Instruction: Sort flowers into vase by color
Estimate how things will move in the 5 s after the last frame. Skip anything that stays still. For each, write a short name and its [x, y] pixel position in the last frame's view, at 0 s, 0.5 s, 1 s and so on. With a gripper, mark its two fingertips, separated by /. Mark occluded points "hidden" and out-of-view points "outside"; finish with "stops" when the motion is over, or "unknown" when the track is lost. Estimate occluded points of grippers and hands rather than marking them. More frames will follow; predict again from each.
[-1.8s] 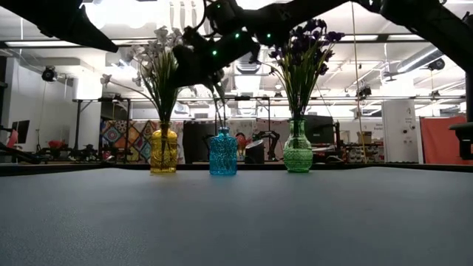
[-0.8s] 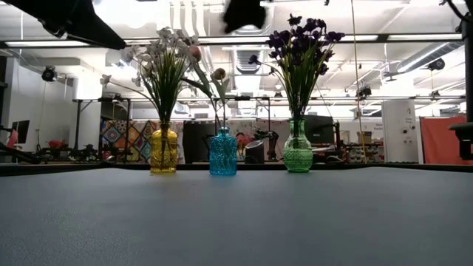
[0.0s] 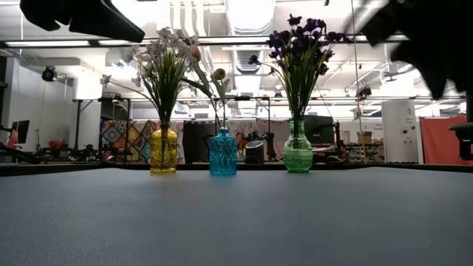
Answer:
large pink tulip: hidden hidden hidden hidden hidden hidden hidden hidden [235, 41] [234, 52] [233, 66]
robot's left gripper: [144, 36]/[143, 39] [146, 36]/[146, 39] [153, 14]/[153, 11] [154, 10]/[154, 5] [153, 12]/[153, 8] [153, 14]/[152, 10] stops
robot's right gripper: outside/[451, 92] outside outside outside [400, 104]/[400, 104] outside outside [233, 20]/[233, 20] [234, 27]/[234, 28] [233, 29]/[233, 29] [227, 38]/[227, 38]

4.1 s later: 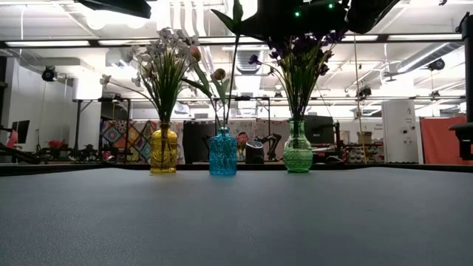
large pink tulip: [235, 41] [234, 55] [233, 69] [232, 80] stops
robot's left gripper: [152, 16]/[151, 12] [152, 16]/[151, 13] [152, 16]/[151, 13] [152, 16]/[151, 13] [152, 16]/[152, 13] [152, 15]/[152, 12] [147, 12]/[138, 4] outside outside [90, 30]/[55, 15] [83, 50]/[48, 40]
robot's right gripper: [234, 28]/[234, 29] [230, 34]/[230, 34] [228, 41]/[228, 41] [229, 52]/[235, 54] [239, 31]/[248, 35] outside outside outside outside outside outside

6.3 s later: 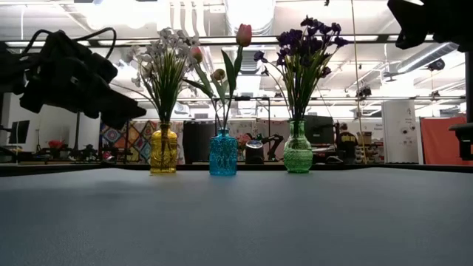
blue glass vase: [222, 154] [222, 154] [222, 154] [222, 154] [222, 154] [222, 154] [222, 154] hidden [137, 160] stops
white flower bunch: [161, 83] [161, 83] [161, 83] [169, 85] [177, 87] [176, 85] [172, 83] hidden [35, 150] stops
large pink tulip: [232, 82] [232, 82] [232, 82] [232, 82] [232, 82] [232, 82] [232, 82] hidden [244, 168] stops
small pink tulip: [208, 94] [208, 94] [208, 94] [215, 95] [223, 95] [226, 96] [228, 96] hidden [207, 166] stops
yellowish-pink tulip: [222, 103] [222, 103] [222, 103] [223, 103] [225, 103] [228, 103] [231, 103] hidden [189, 165] stops
robot's left gripper: [145, 113]/[137, 107] [149, 113]/[142, 106] [157, 106]/[151, 99] [176, 94]/[171, 87] [219, 61]/[217, 54] [269, 10]/[270, 6] [252, 30]/[258, 25] [259, 93]/[266, 91] [265, 89]/[272, 87] [276, 74]/[282, 71] [275, 43]/[282, 39]
robot's right gripper: outside/[385, 6] outside/[385, 6] outside/[385, 6] outside/[385, 6] outside/[385, 6] outside/[385, 6] outside/[381, 12] stops

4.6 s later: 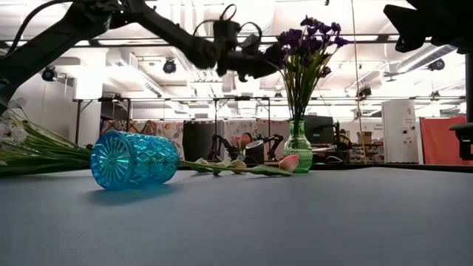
green glass vase: [298, 150] [298, 150] [298, 150] [298, 150] [298, 150] [299, 148] [315, 155] [321, 158] stops
purple flower bunch: [303, 72] [303, 72] [303, 72] [303, 72] [303, 72] [314, 67] [395, 138] [425, 166] stops
robot's left gripper: [278, 69]/[285, 66] [272, 26]/[279, 21] [267, 1]/outside [273, 16]/[280, 11] [284, 44]/[291, 40] [314, 35]/[322, 28] outside outside outside outside outside

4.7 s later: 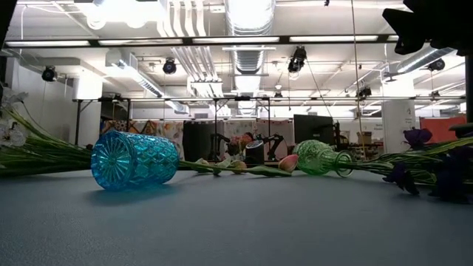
robot's left gripper: outside outside outside outside outside [261, 61]/[262, 45] [237, 17]/[235, 0] outside outside outside outside
robot's right gripper: [400, 5]/[380, 17] [400, 5]/[381, 17] [370, 37]/[366, 56] [362, 59]/[369, 69] [355, 40]/[361, 52] [358, 44]/[364, 56] [358, 44]/[363, 54] [351, 48]/[358, 59] [341, 60]/[349, 71] [332, 87]/[343, 95] [329, 121]/[348, 128]

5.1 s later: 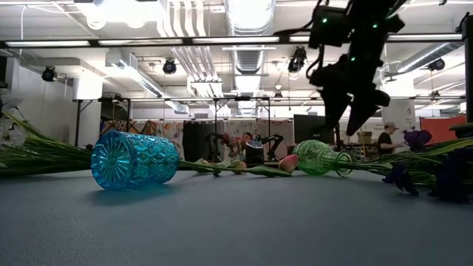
robot's right gripper: [329, 130]/[347, 135] [324, 148]/[340, 147] [329, 165]/[342, 161] [332, 165]/[342, 163] [339, 151]/[346, 150] [334, 146]/[341, 144] [321, 153]/[331, 151] [358, 105]/[372, 110] [386, 149]/[402, 152] [386, 179]/[397, 177] [384, 177]/[388, 176]

